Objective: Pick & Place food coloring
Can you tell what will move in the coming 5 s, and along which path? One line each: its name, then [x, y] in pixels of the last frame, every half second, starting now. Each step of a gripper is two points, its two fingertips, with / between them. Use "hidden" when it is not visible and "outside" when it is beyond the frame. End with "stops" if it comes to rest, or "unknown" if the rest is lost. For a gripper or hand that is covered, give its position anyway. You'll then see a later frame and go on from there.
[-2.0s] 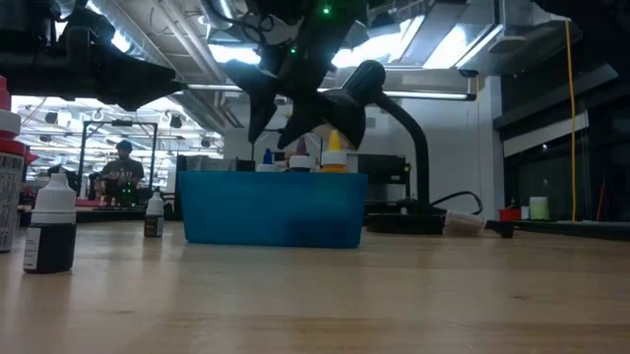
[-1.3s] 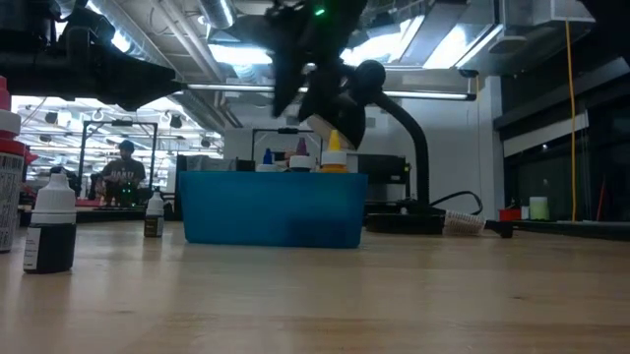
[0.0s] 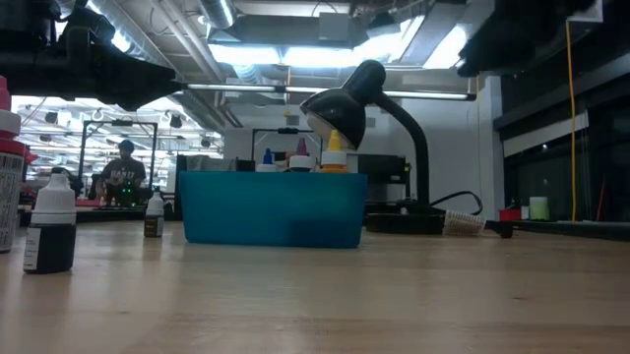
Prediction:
robot's left gripper: [181, 85]/[175, 75] [181, 85]/[175, 75] [181, 85]/[175, 75] [181, 85]/[175, 75] [181, 85]/[175, 75] [181, 85]/[175, 75] [181, 85]/[175, 75] [181, 85]/[176, 75] [187, 83]/[190, 74] [184, 99]/[187, 87] [180, 129]/[183, 123]
robot's right gripper: [457, 58]/[458, 73] [466, 85]/[468, 96] [467, 110]/[476, 118] [478, 112]/[492, 119] [485, 123]/[500, 131] stops

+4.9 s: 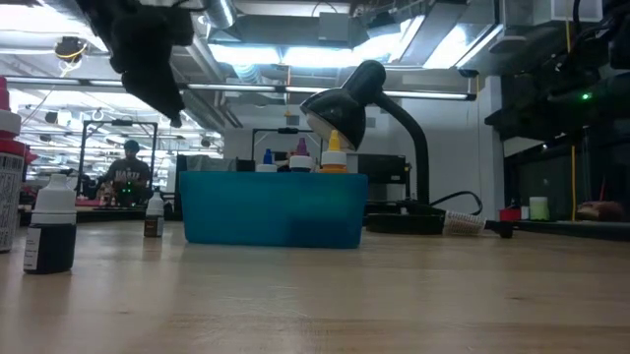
small brown dropper bottle with white cap: [155, 213] [155, 213] [155, 213] [155, 213] [155, 213] [155, 213] [159, 192] [206, 120] [230, 127] hidden hidden
robot's left gripper: [180, 120]/[183, 111] [166, 161]/[168, 159] [155, 182]/[159, 182] [153, 195]/[164, 196] [158, 208]/[167, 211] [161, 209]/[164, 210] [165, 185]/[167, 184] [210, 102]/[212, 99] [251, 147]/[252, 147] [273, 186]/[274, 187] [278, 198]/[279, 199]

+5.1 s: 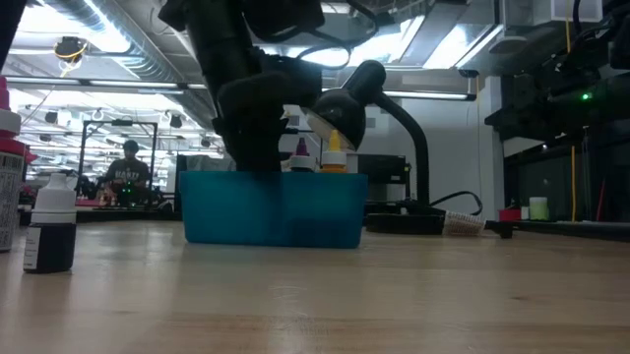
small black dropper bottle with white cap: [52, 225] [52, 225] [52, 225] [52, 225] [52, 225] [52, 225] [52, 225] [52, 225] [52, 225] [51, 226] [134, 137]
robot's left gripper: [278, 198]/[279, 198] [277, 198]/[280, 198] [273, 185]/[277, 185] [223, 114]/[222, 106] [92, 72]/[56, 29] [86, 121]/[41, 92] [97, 181]/[86, 176] [62, 215]/[38, 216] [90, 215]/[74, 220] [80, 217]/[73, 219] [145, 143]/[143, 139]

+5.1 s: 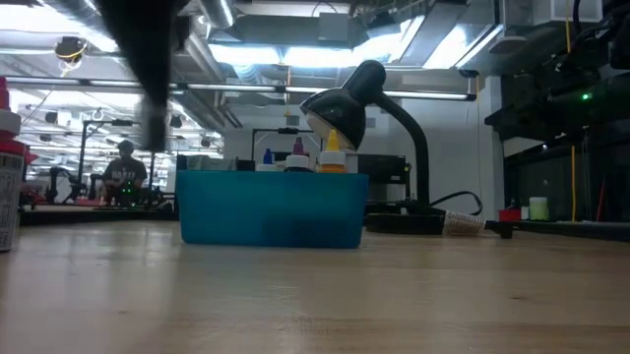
small black dropper bottle with white cap: [155, 115] [225, 105] [242, 134] [259, 163] hidden hidden hidden hidden hidden hidden hidden
robot's left gripper: [168, 117]/[167, 113] [232, 106]/[232, 105] [256, 118]/[257, 119] [267, 154]/[269, 156] [265, 166]/[267, 168] [265, 188]/[267, 191] [262, 194]/[264, 197] [261, 192]/[266, 198] [262, 191]/[267, 198] [236, 112]/[242, 115] [155, 32]/[148, 20]

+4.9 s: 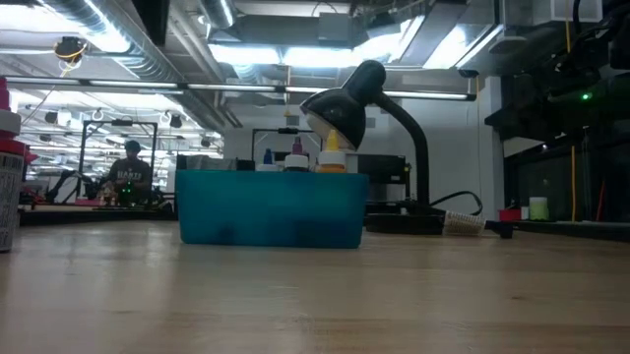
robot's left gripper: [162, 48]/[157, 40] [75, 3]/outside [46, 86]/[27, 71] [42, 144]/[42, 139] [31, 184]/[30, 180] [20, 198]/[17, 194] [9, 201]/[5, 198] [9, 209]/[3, 208] [6, 209]/[1, 208] [12, 190]/[9, 187] [69, 124]/[67, 120]

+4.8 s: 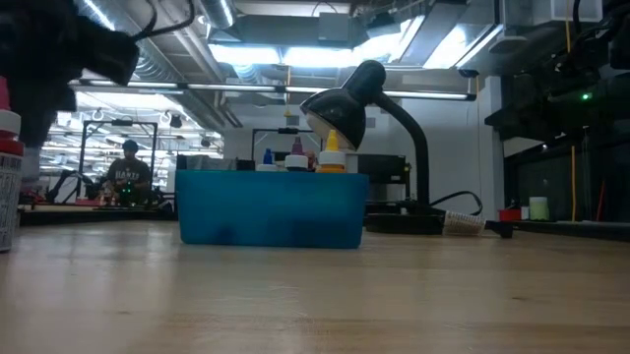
small red dropper bottle with white label: [29, 156] [98, 86] [178, 95] [230, 128] hidden hidden hidden hidden hidden hidden hidden
robot's left gripper: [39, 153]/[37, 150] [107, 87]/[105, 82] [194, 76]/[193, 71] [234, 129]/[233, 128] [257, 174]/[256, 175] [266, 210]/[266, 211] [267, 203]/[265, 205] [266, 160]/[265, 158] [190, 88]/[191, 85] [105, 47]/[107, 35] outside

